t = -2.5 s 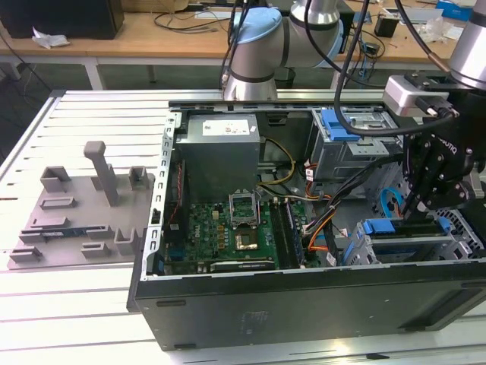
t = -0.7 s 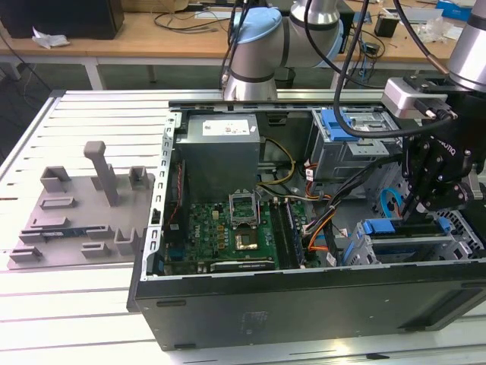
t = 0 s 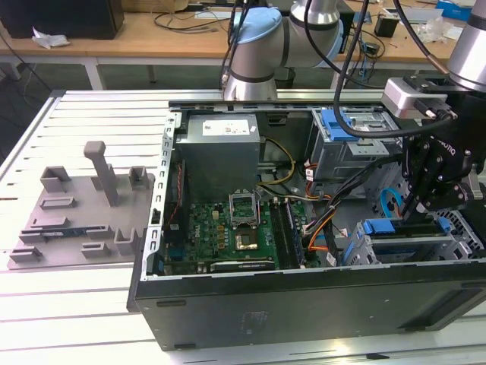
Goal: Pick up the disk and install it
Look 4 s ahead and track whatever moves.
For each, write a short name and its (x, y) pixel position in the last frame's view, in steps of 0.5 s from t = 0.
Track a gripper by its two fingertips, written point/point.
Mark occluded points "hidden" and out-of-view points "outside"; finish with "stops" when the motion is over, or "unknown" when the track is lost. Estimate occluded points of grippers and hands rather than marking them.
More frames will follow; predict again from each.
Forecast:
gripper: (408, 215)/(411, 218) (408, 215)/(410, 218) (406, 213)/(410, 220) (403, 202)/(417, 223) (403, 196)/(418, 216) (404, 192)/(418, 212) (405, 194)/(416, 208) (411, 191)/(411, 191) (410, 188)/(410, 188)

